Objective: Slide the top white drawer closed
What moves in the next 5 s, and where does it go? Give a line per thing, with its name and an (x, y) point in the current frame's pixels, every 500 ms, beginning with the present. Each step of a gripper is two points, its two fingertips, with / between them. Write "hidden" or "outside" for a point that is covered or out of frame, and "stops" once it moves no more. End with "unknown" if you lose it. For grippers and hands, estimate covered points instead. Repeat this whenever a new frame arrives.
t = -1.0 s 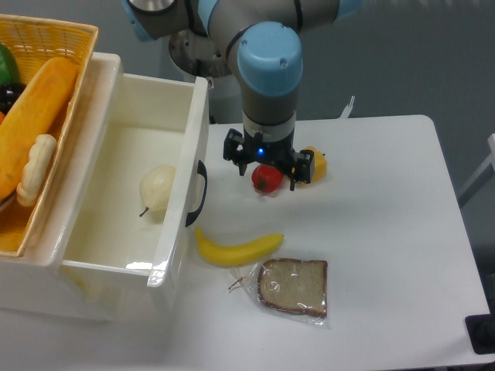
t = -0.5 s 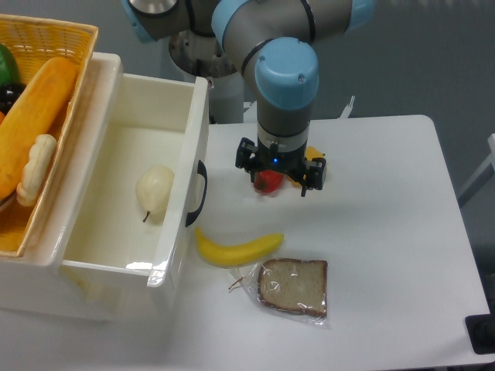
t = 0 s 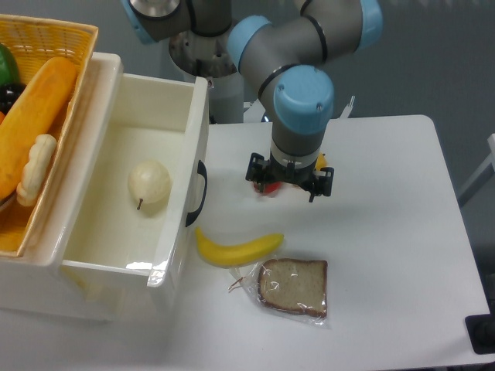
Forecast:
white drawer with black handle: (136, 181) (136, 181) (136, 181) (134, 181) (130, 180) (125, 179) (106, 177) (87, 174) (73, 172) (68, 171) (64, 171)
gripper: (311, 197)/(266, 188) (297, 200)/(254, 192) (278, 212)/(236, 204) (265, 216)/(223, 207) (257, 216)/(215, 207) (250, 215)/(208, 205) (230, 215)/(187, 201) (211, 217)/(168, 201) (202, 215)/(159, 198) (195, 215)/(153, 198) (192, 215)/(150, 199)

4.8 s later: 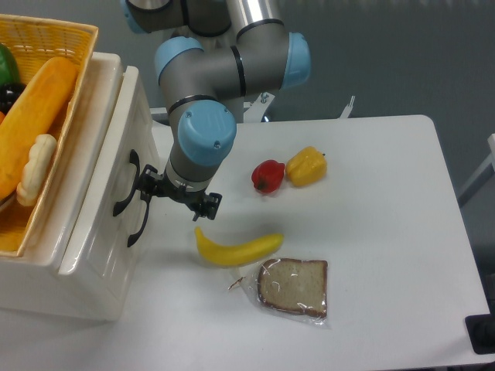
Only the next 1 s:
gripper: (194, 215)/(152, 198) (196, 216)/(154, 200) (240, 215)/(196, 199)

